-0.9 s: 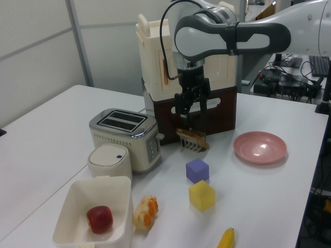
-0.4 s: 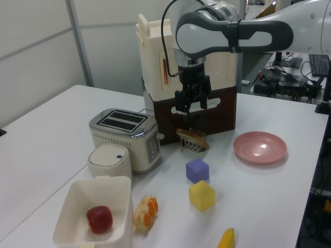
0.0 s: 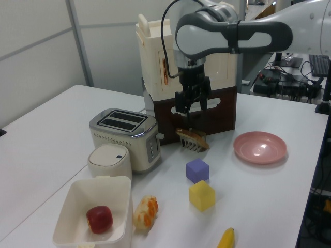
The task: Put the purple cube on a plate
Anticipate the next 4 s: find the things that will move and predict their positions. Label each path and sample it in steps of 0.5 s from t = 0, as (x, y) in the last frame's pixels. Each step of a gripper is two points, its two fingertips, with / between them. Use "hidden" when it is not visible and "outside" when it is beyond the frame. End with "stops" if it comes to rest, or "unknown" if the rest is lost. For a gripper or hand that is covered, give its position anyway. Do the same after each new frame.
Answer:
purple cube: (198, 171) (198, 171) (198, 171) (195, 170) (194, 171) (200, 169) (223, 150) (248, 141) (252, 141)
gripper: (204, 110)/(188, 122) (208, 123)/(191, 134) (213, 145)/(195, 156) (203, 158)/(184, 169) (201, 165)/(184, 176) (199, 168)/(187, 176) (224, 145)/(215, 152) (253, 140)/(246, 148) (255, 133)/(244, 145)

